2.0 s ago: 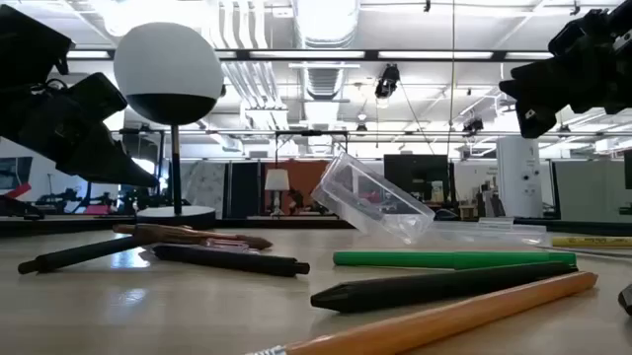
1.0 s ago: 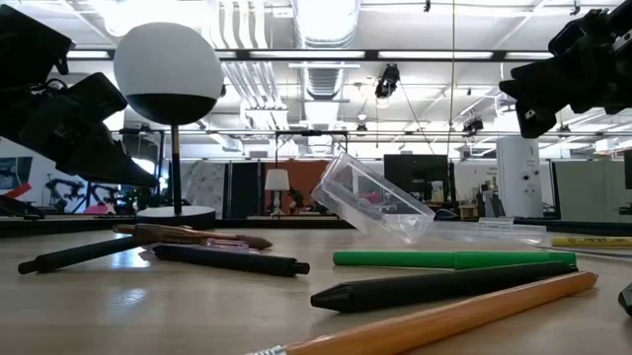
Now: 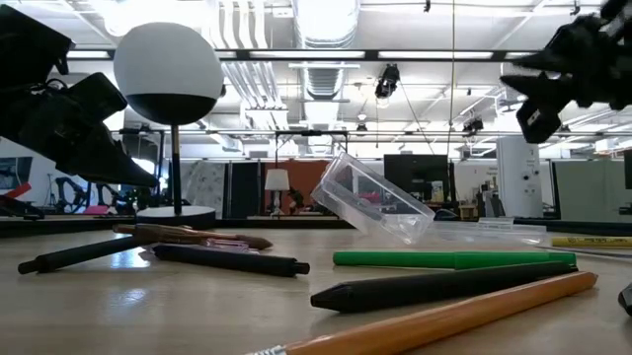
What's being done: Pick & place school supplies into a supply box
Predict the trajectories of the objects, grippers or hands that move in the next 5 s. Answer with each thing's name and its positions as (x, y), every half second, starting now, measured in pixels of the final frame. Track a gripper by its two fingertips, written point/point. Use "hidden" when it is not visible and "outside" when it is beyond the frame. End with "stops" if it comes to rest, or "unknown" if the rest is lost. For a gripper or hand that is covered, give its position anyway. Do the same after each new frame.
yellow highlighter: (599, 242) (599, 242) (599, 242) (599, 242) (599, 242) (599, 242) (596, 229) (582, 165) (501, 146) (395, 199) (397, 235)
robot's right gripper: (509, 64)/(502, 77) (485, 59)/(482, 72) (548, 130)/(553, 141) (614, 165)/(617, 173) outside/(630, 204) (630, 245)/(625, 239) outside outside (427, 128)/(428, 129) (355, 187)/(363, 195) (362, 166)/(375, 176)

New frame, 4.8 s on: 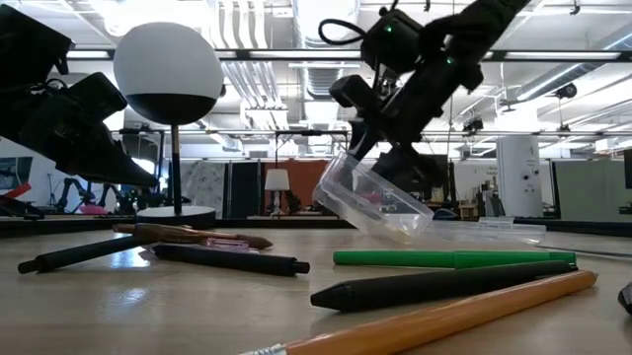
robot's right gripper: (341, 179)/(354, 190) (457, 156)/(467, 162) (593, 161)/(610, 169) outside outside outside outside outside outside outside outside

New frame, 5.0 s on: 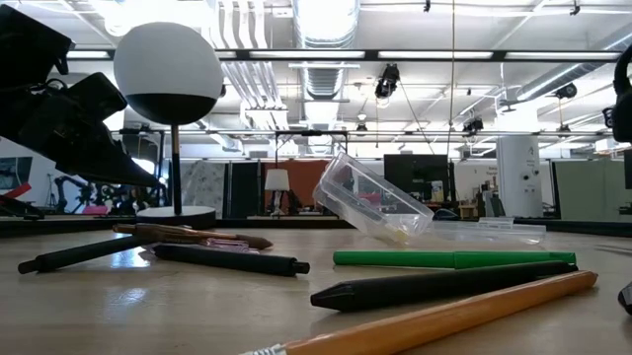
clear plastic supply box: (410, 209) (410, 209) (410, 209) (410, 209) (403, 210) (397, 211) (397, 210) (395, 209) (391, 207) (385, 200) (379, 196)
red and black scissors: (630, 251) hidden (485, 104) (425, 143) (376, 188) (370, 206) (378, 204) (388, 201) (400, 196) (403, 199) (401, 201)
robot's right gripper: outside outside (596, 104)/(608, 109) (388, 144)/(395, 149) (368, 189)/(375, 192) (360, 224)/(366, 227) (410, 232)/(411, 232) (389, 193)/(391, 193) (418, 206)/(419, 206) (421, 218)/(419, 218) (410, 192)/(409, 192)

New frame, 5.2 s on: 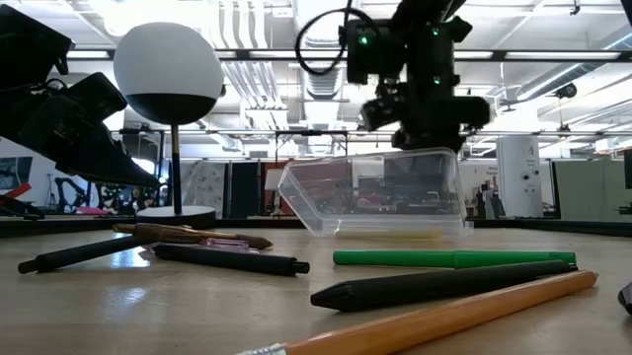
clear plastic supply box: (376, 194) (376, 194) (372, 203) (364, 212) stops
red and black scissors: (400, 202) (400, 202) (399, 217) (383, 231) stops
black pen: (628, 299) (628, 299) (628, 299) (628, 299) (628, 299) (628, 299) (628, 299) (628, 299) (628, 299) (568, 274) (515, 220)
orange pencil: (420, 327) (420, 327) (420, 327) (420, 327) (420, 327) (420, 327) (420, 327) (420, 327) (420, 327) (336, 304) (306, 294)
black pen: (441, 286) (441, 286) (441, 286) (441, 286) (441, 286) (441, 286) (441, 286) (441, 286) (441, 286) (382, 273) (358, 268)
green marker: (454, 259) (454, 259) (454, 259) (454, 259) (454, 259) (454, 259) (454, 259) (454, 259) (454, 259) (422, 257) (398, 255)
robot's left gripper: (154, 187)/(150, 184) (154, 187)/(150, 184) (154, 187)/(150, 184) (154, 187)/(150, 184) (154, 187)/(150, 184) (155, 184)/(153, 179) (160, 175)/(165, 160) stops
robot's right gripper: (433, 197)/(430, 197) (427, 195)/(423, 196) (423, 228)/(420, 230) (400, 211)/(399, 214) (464, 175)/(441, 182) (564, 179)/(518, 184) outside/(568, 224) outside/(596, 248) outside/(618, 288) outside/(630, 298) outside

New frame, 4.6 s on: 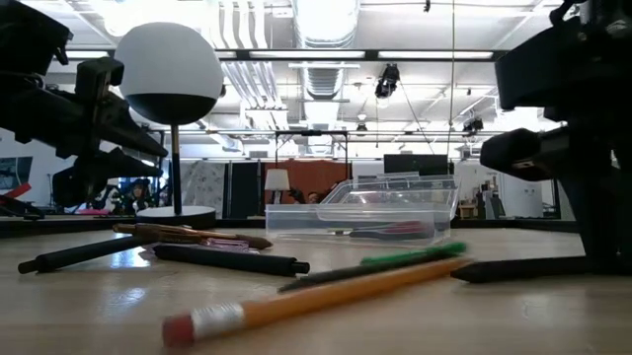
black pen: (553, 267) (505, 208) (457, 149) (404, 177) (351, 226) stops
orange pencil: (315, 298) (304, 293) (293, 288) stops
black pen: (367, 270) (355, 268) (343, 266) stops
green marker: (414, 256) (394, 255) (373, 253) stops
robot's left gripper: (160, 175)/(165, 160) (158, 179)/(164, 164) (158, 179)/(164, 164) (157, 180)/(163, 164) (157, 180)/(163, 165) (157, 180)/(163, 165) (164, 166)/(169, 149) (166, 162)/(172, 143) (158, 174)/(171, 168) (181, 222)/(211, 215) (164, 248)/(179, 247)
robot's right gripper: outside (630, 250)/(626, 249) (522, 150)/(521, 151) (407, 171)/(408, 172) (378, 202)/(383, 206) (360, 188)/(373, 197) (356, 183)/(369, 193) (356, 184)/(369, 193) (357, 186)/(370, 193) (362, 190)/(374, 196) (368, 193)/(377, 196)

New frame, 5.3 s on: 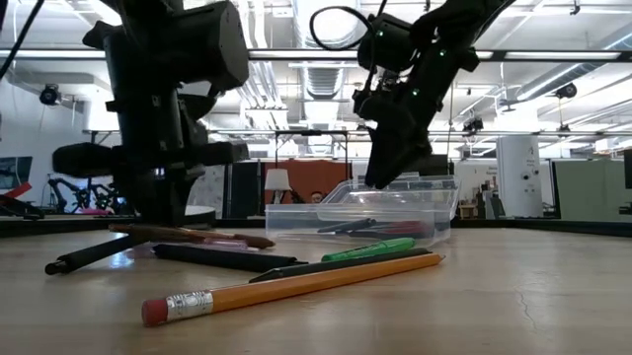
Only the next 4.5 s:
slim black pen: (166, 235) (249, 185) (317, 151) (320, 177) (324, 202) (327, 223) stops
black click pen: (100, 251) (99, 251) (98, 251) (98, 251) (98, 251) (98, 251) (94, 251) (75, 251) (140, 172) (263, 131)
robot's left gripper: (169, 239)/(172, 239) (270, 141)/(271, 141) (317, 167)/(318, 167) (321, 210)/(321, 211) (254, 162)/(264, 161) (173, 185)/(193, 184) (136, 220)/(161, 219) (124, 257)/(141, 256) (169, 187)/(172, 187) (299, 127)/(298, 127)
robot's right gripper: (368, 185)/(377, 188) (378, 130)/(387, 133) (409, 92)/(419, 95) (422, 109)/(432, 111) (421, 112)/(432, 114) (421, 119)/(432, 121) stops

